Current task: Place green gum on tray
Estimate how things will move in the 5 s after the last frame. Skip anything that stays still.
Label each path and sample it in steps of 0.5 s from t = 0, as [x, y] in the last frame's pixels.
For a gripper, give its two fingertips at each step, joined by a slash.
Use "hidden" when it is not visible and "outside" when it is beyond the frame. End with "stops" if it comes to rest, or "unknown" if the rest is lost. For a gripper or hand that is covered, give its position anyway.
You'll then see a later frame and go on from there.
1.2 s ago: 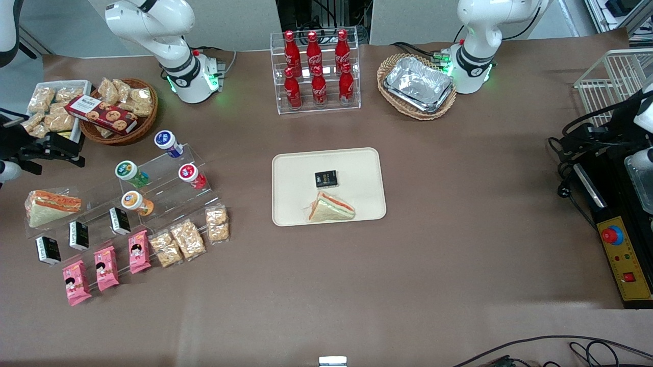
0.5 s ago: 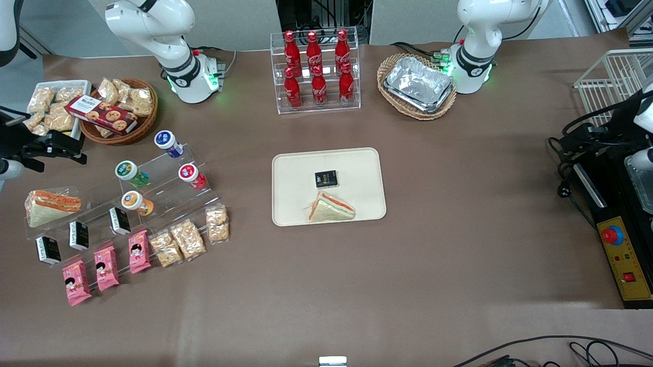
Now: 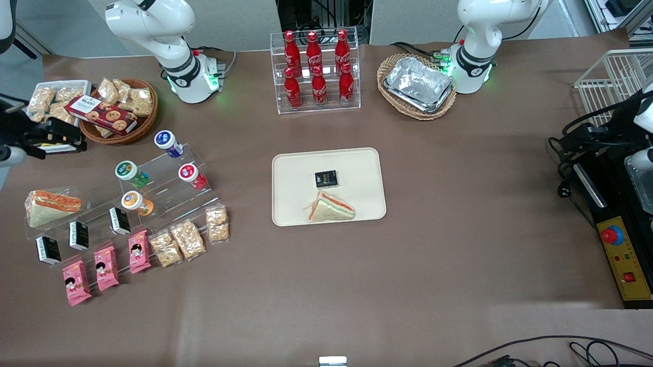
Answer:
green gum bottle: [132, 173] [132, 173] [132, 173] [132, 173] [132, 173] [132, 173] [132, 173] [132, 174] [133, 174] [127, 168] [124, 149]
gripper: [48, 155]/[85, 147] [60, 125]/[95, 116] [67, 127]/[102, 118] [91, 153]/[124, 145] [116, 164]/[146, 157] [115, 170]/[145, 163] [115, 175]/[145, 169] [117, 175]/[145, 170] [122, 175]/[142, 171] [110, 169]/[130, 166] [79, 147]/[103, 142]

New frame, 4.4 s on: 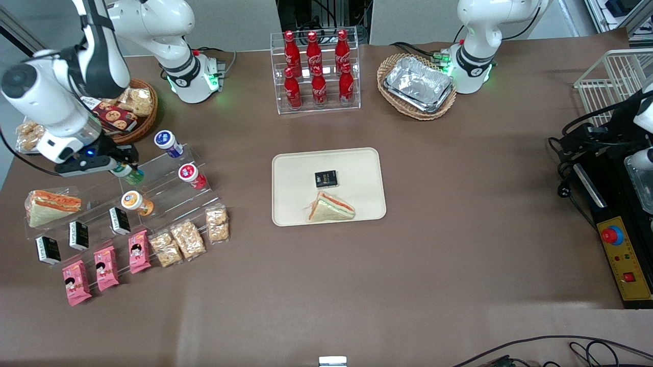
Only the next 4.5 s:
green gum bottle: [128, 171] [125, 152] [145, 133] [229, 134] [277, 161] [290, 171] stops
gripper: [116, 172]/[135, 168] [80, 149]/[103, 145] [129, 130]/[153, 127] [226, 122]/[247, 122] [270, 163]/[288, 163] [286, 169]/[302, 170] [284, 171]/[303, 172] [273, 173]/[299, 175] [226, 149]/[260, 151] [106, 170]/[146, 168]

